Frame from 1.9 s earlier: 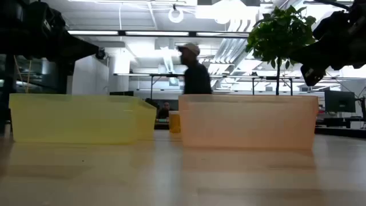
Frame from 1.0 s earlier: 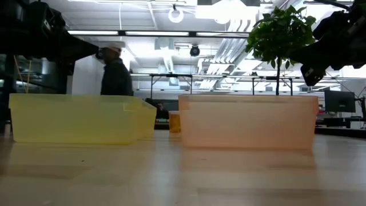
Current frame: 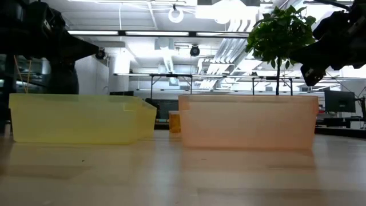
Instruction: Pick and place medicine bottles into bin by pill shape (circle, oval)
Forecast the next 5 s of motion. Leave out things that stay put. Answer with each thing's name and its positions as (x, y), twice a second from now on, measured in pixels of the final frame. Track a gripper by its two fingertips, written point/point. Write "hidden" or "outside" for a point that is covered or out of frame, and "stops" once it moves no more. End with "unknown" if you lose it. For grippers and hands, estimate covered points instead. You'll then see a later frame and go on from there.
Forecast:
robot's right gripper: (289, 57)/(289, 57) (289, 57)/(289, 57) (289, 57)/(289, 57) (289, 57)/(289, 57) (289, 57)/(289, 57) (289, 57)/(289, 57) (289, 57)/(289, 57) (289, 57)/(289, 57) (283, 22)/(283, 22) (267, 42)/(271, 50) (266, 79)/(278, 83)

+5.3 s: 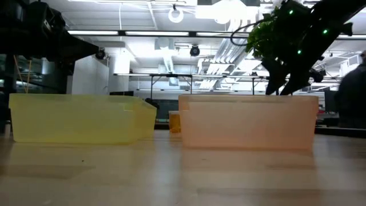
robot's right gripper: (266, 96)/(279, 98) (263, 110)/(276, 110) (264, 116)/(278, 115) (264, 117)/(276, 116) (258, 99)/(267, 99) (235, 61)/(238, 68) (227, 104)/(233, 105) (226, 110)/(233, 111) (225, 110)/(233, 111) (224, 109)/(234, 111) (212, 72)/(220, 70)

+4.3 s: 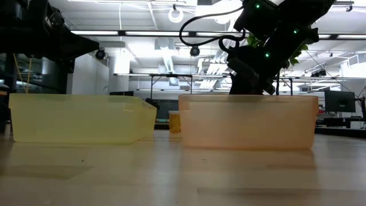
robot's left gripper: (98, 37)/(97, 37) (98, 37)/(98, 37) (97, 34)/(97, 34) (97, 30)/(97, 30) (99, 32)/(99, 29) (112, 53)/(116, 45) (112, 73)/(122, 73) (106, 102)/(117, 103) (106, 105)/(118, 105) (103, 107)/(114, 107) (104, 107)/(113, 107)
robot's right gripper: (225, 109)/(234, 111) (218, 89)/(227, 89) (238, 64)/(245, 64) (240, 23)/(243, 35) (237, 17)/(240, 29) (237, 17)/(240, 30) stops

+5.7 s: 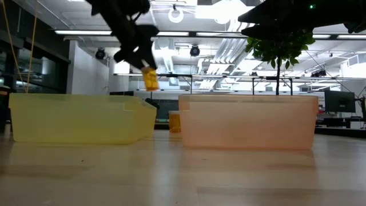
amber pill bottle: (150, 79) (192, 68) (202, 102) hidden hidden hidden hidden hidden hidden hidden hidden
robot's left gripper: (147, 66)/(154, 62) (191, 51)/(196, 47) (204, 96)/(209, 95) (206, 100)/(211, 100) (202, 81)/(208, 82) (169, 22)/(175, 14) (125, 6)/outside (123, 5)/outside (97, 67)/(111, 63) (90, 102)/(106, 101) (88, 107)/(104, 108)

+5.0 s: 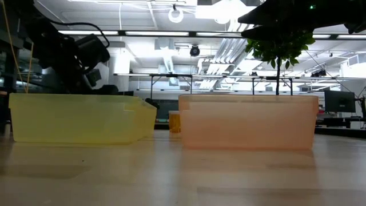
robot's left gripper: (88, 107)/(104, 108) (92, 107)/(103, 108) (93, 106)/(100, 107) (106, 87)/(112, 87) (131, 52)/(134, 49) (189, 47)/(193, 43) (228, 73)/(232, 70) (226, 88)/(231, 87) (225, 90)/(231, 88) (198, 44)/(204, 40) (139, 13)/(141, 4)

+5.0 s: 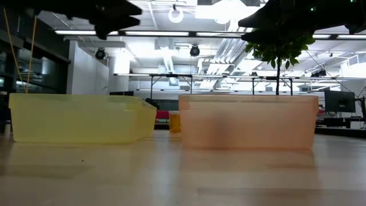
clear bottle with yellow pills: hidden hidden hidden hidden hidden hidden hidden (228, 55) (210, 57) (181, 61) (166, 63)
robot's left gripper: (139, 13)/(141, 4) (125, 18)/(126, 9) (125, 20)/(126, 11) (125, 21)/(126, 13) (125, 23)/(126, 14) (125, 22)/(126, 14) (125, 22)/(126, 14) (124, 25)/(126, 17) (126, 14)/(123, 3) (126, 14)/(123, 4) (126, 16)/(124, 7)
robot's right gripper: (237, 24)/(240, 38) (239, 38)/(247, 50) (262, 90)/(280, 92) (269, 114)/(289, 112) (278, 122)/(297, 119) (275, 120)/(289, 118) (277, 118)/(284, 118) (239, 67)/(243, 69) (223, 46)/(224, 50) (204, 48)/(206, 52) (133, 72)/(136, 75)

